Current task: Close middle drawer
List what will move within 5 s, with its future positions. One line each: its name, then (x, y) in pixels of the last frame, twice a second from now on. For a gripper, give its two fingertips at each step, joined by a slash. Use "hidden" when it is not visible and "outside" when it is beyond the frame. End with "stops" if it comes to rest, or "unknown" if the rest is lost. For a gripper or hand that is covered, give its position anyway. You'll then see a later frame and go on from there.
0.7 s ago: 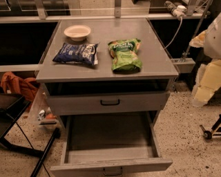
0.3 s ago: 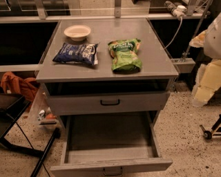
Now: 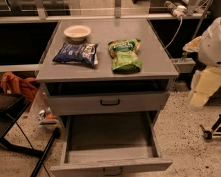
gray drawer with black handle: (110, 143) (110, 143) (110, 143) (110, 143) (110, 143) (110, 143) (110, 143) (110, 143) (110, 143) (110, 137) (109, 129)
robot gripper: (184, 49)/(194, 109) (159, 77)/(172, 133) (146, 98)/(157, 153) (140, 116)/(149, 167) (137, 137)/(145, 175) (134, 162)/(139, 176) (133, 174)/(136, 176) (131, 175)/(135, 176) (130, 172)/(133, 176) (130, 165)/(132, 175) (128, 150)/(127, 176)

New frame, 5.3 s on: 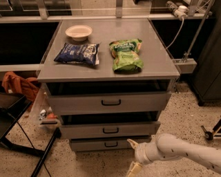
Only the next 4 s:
robot gripper: (128, 140)/(128, 176) (128, 140)/(128, 176) (129, 139)/(128, 166) (130, 137)/(128, 155) (132, 132)/(129, 153) (134, 127)/(130, 151) (136, 124)/(132, 154) (141, 124)/(135, 157) (146, 127)/(141, 162)

